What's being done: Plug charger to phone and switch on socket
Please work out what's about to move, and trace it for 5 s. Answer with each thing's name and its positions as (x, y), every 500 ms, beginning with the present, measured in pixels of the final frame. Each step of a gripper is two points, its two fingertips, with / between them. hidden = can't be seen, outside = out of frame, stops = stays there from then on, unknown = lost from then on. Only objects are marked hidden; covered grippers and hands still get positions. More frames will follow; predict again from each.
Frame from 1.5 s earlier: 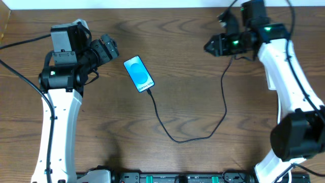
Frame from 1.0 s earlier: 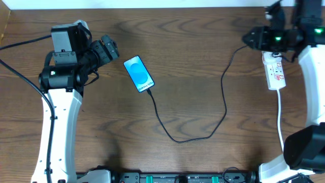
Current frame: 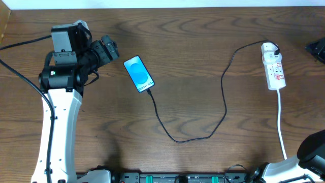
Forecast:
robot's right gripper: (307, 47)/(307, 47) (299, 53)/(299, 53) (290, 59)/(290, 59) (291, 60)/(291, 60) (293, 61)/(293, 61) (294, 61)/(294, 61) (289, 63)/(289, 63) (285, 62)/(285, 62) (280, 66)/(280, 66) (280, 63)/(280, 63) (278, 63)/(278, 63)

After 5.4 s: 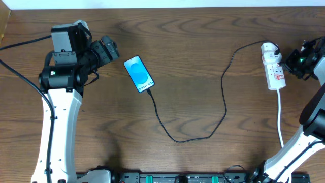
robot's right gripper: (276, 64)/(276, 64) (276, 64)/(276, 64) (275, 65)/(275, 65) (274, 66)/(274, 66) (275, 66)/(275, 66) (306, 52)/(306, 52) (265, 41)/(265, 41) (219, 50)/(220, 50) (205, 55)/(231, 47) (206, 59)/(232, 50) (209, 58)/(235, 50)

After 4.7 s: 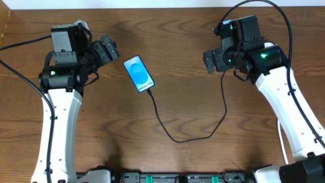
robot's left gripper: (93, 54)/(116, 43) (93, 54)/(116, 43) (93, 54)/(116, 43) (93, 54)/(116, 43) (93, 54)/(116, 43) (93, 54)/(116, 43) (93, 54)/(116, 43) (92, 54)/(115, 43) (90, 56)/(113, 45) (87, 67)/(110, 57) (84, 82)/(109, 76)
robot's right gripper: (206, 60)/(232, 51) (211, 55)/(238, 48) (235, 62)/(264, 59) (244, 92)/(274, 91) (241, 102)/(270, 102) stops

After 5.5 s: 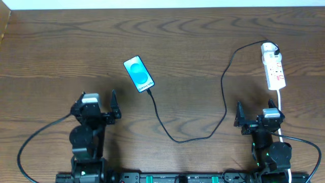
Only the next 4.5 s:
robot's left gripper: (86, 93)/(113, 92) (89, 101)/(116, 102) stops

